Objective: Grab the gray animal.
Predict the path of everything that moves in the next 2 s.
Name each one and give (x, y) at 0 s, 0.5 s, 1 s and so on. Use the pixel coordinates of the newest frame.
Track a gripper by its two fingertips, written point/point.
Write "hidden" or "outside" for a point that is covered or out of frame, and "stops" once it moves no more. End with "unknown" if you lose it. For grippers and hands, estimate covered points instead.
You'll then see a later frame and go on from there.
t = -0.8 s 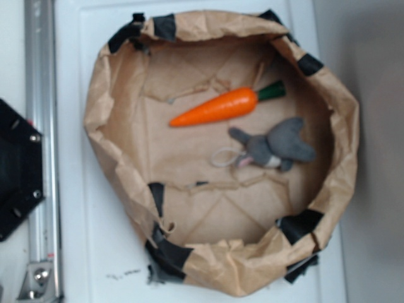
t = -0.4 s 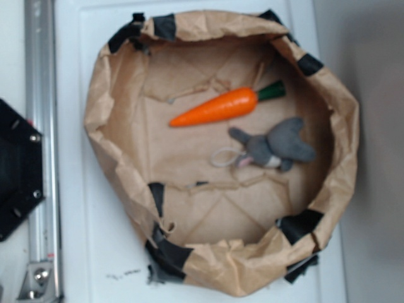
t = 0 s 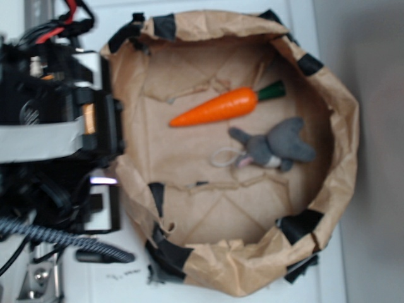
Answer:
black robot gripper: (106, 203)/(98, 79) (222, 180)/(214, 92) (287, 172)/(287, 114) (267, 166)/(266, 125) (247, 161)/(246, 136)

